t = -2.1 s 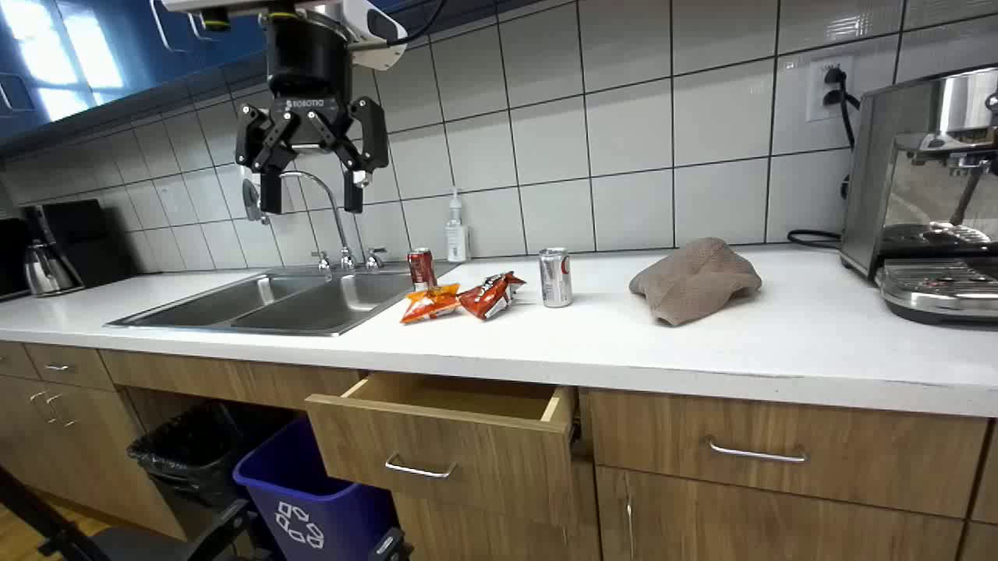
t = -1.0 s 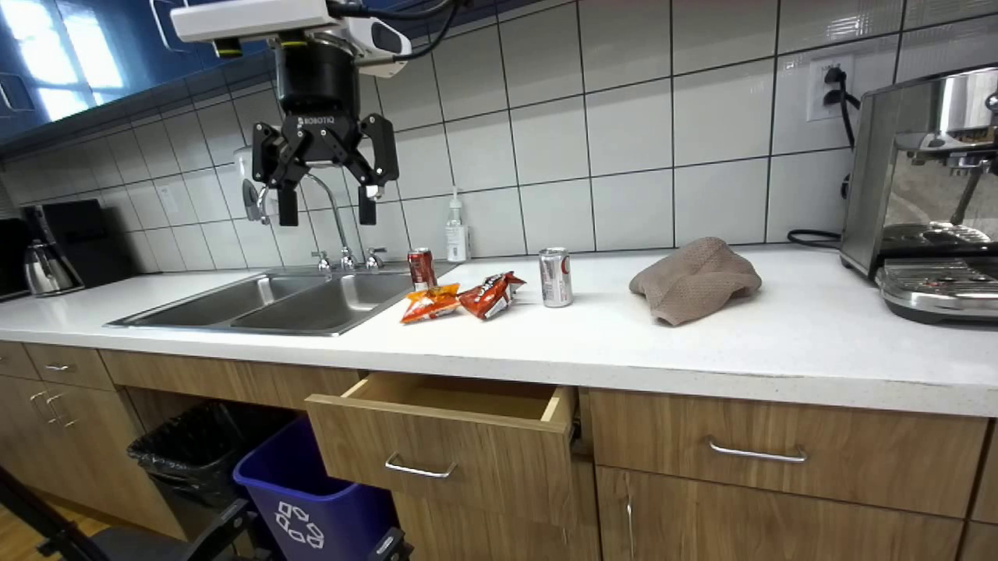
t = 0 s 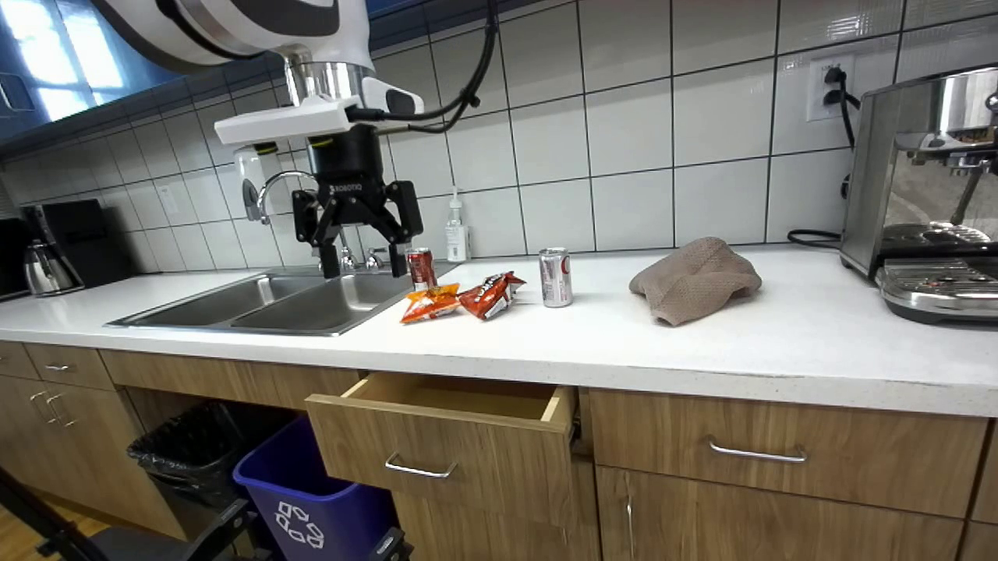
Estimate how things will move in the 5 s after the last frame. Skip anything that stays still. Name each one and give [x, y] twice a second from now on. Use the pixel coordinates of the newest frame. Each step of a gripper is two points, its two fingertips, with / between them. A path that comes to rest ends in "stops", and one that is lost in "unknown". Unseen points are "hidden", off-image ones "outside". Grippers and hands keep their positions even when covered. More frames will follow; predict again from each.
gripper: [401, 275]/[336, 278] [417, 300]/[357, 302] [439, 330]/[380, 334] [449, 360]/[392, 363] [455, 378]/[401, 380] [465, 382]/[413, 384] [472, 385]/[421, 387] [475, 393]/[425, 395] [477, 398]/[427, 401] [477, 404]/[427, 407] [475, 408]/[426, 411]

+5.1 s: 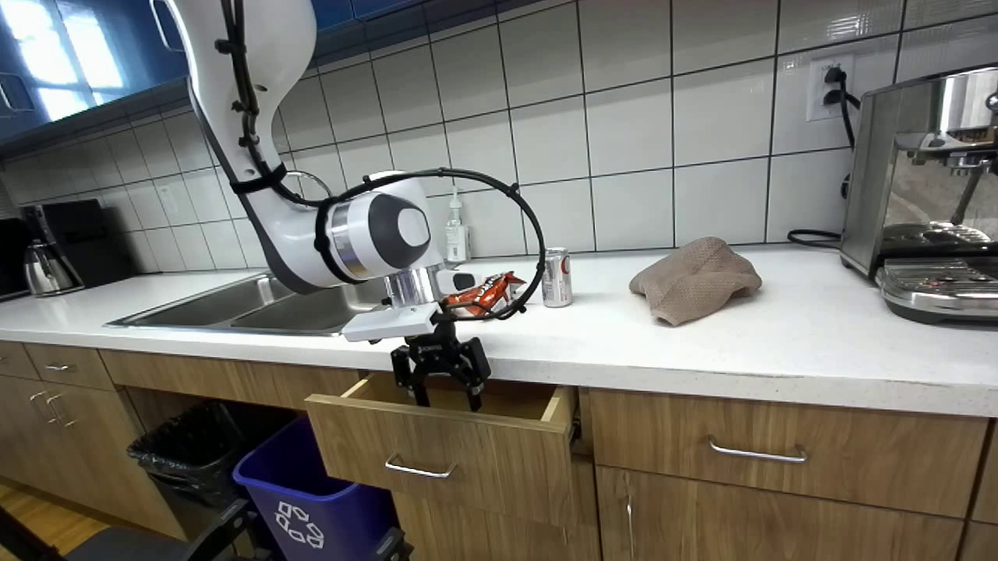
wooden drawer with metal handle: [444, 441] [442, 444] [438, 447] [435, 452] [432, 457] [426, 463] stops
gripper: [475, 408]/[426, 411] [473, 411]/[423, 414] [470, 417]/[418, 420] [465, 423]/[412, 425] [460, 431]/[406, 433] [452, 443]/[396, 444] [447, 450]/[391, 450] [446, 439]/[390, 440] [443, 390]/[388, 394] [438, 348]/[385, 355] [439, 313]/[387, 322]

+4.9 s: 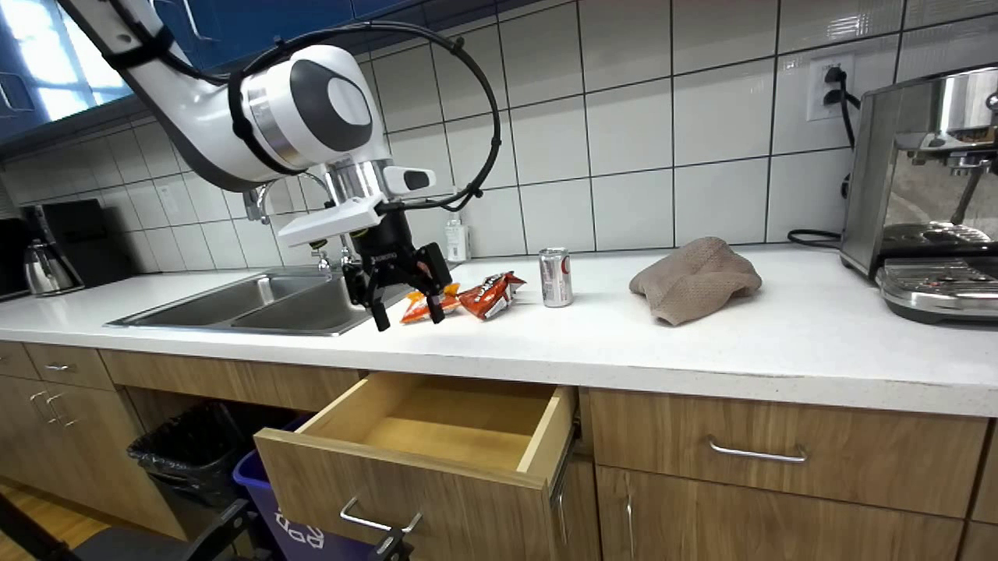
gripper: [439, 321]/[386, 330] [440, 298]/[389, 309] [440, 300]/[388, 311] [438, 297]/[387, 309] [441, 287]/[392, 298] [450, 282]/[404, 292] [451, 278]/[407, 289] [453, 278]/[413, 288] [454, 278]/[415, 288] [450, 278]/[413, 288] [454, 287]/[418, 295]

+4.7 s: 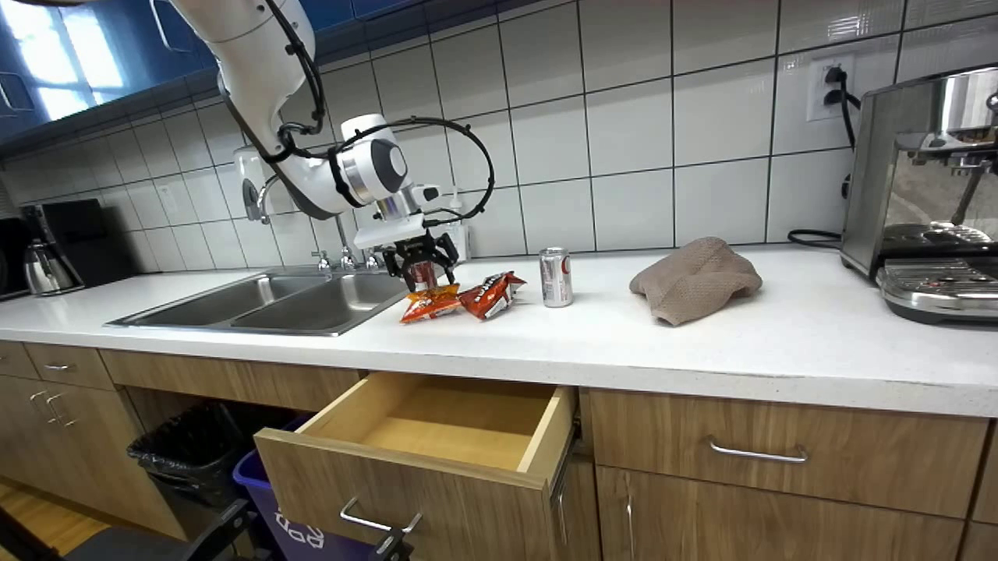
orange Cheetos bag: [432, 304] [431, 300] [430, 298] [430, 299] [429, 303] [423, 309] [417, 316] [408, 323] [400, 331] [393, 340] [397, 359]
gripper: [452, 282]/[415, 290] [455, 289]/[419, 298] [455, 289]/[419, 298] [455, 291]/[419, 299] [453, 294]/[417, 302] [450, 298]/[412, 306] [443, 304]/[405, 313] [436, 311]/[396, 319] [429, 319]/[387, 326] [425, 326]/[381, 333] [424, 332]/[380, 338]

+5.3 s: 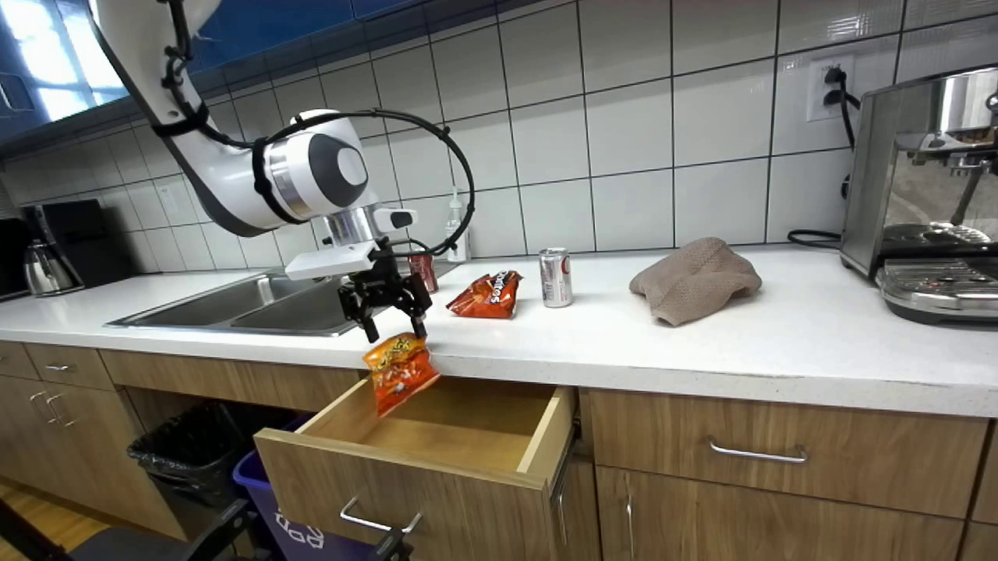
orange Cheetos bag: [401, 372] [393, 446] stops
gripper: [421, 335]/[376, 341] [415, 336]/[370, 341] [418, 326]/[374, 329] [427, 313]/[383, 317] [438, 293]/[396, 296] [455, 278]/[415, 282] [475, 268]/[437, 272] [494, 262]/[457, 267] [506, 256]/[471, 261] [514, 257]/[480, 262] [517, 262]/[484, 266]

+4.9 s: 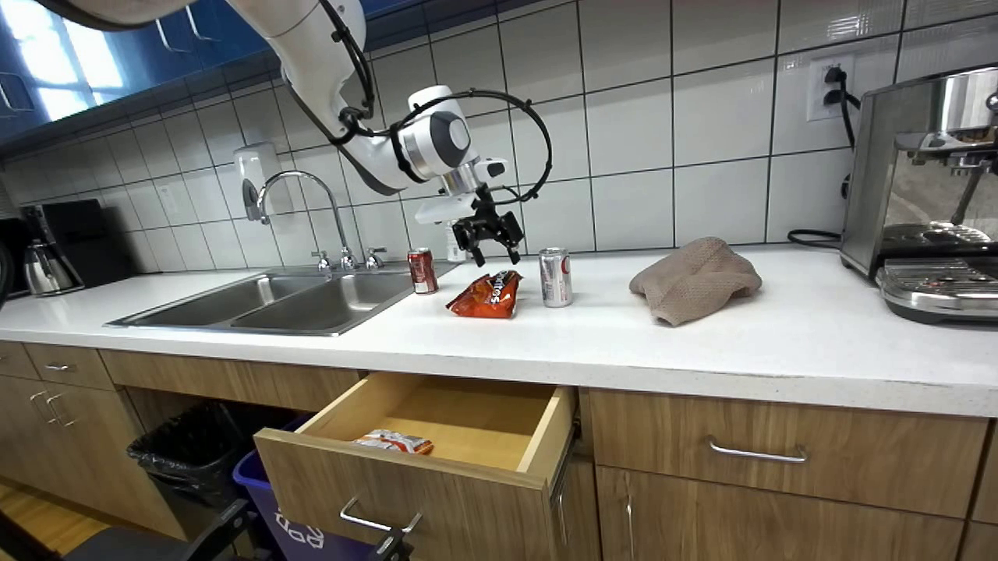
red Doritos bag: [488, 296] [488, 296] [488, 296] [488, 296] [488, 296] [488, 297] [487, 299] [482, 304] [473, 311] [464, 319] [454, 327]
gripper: [517, 262]/[483, 266] [517, 263]/[484, 267] [517, 264]/[484, 268] [517, 266]/[484, 270] [517, 273]/[484, 278] [517, 276]/[485, 280] [516, 285]/[483, 289] [511, 293]/[477, 297] [502, 297]/[467, 301] [494, 306]/[459, 308] [487, 314]/[451, 315]

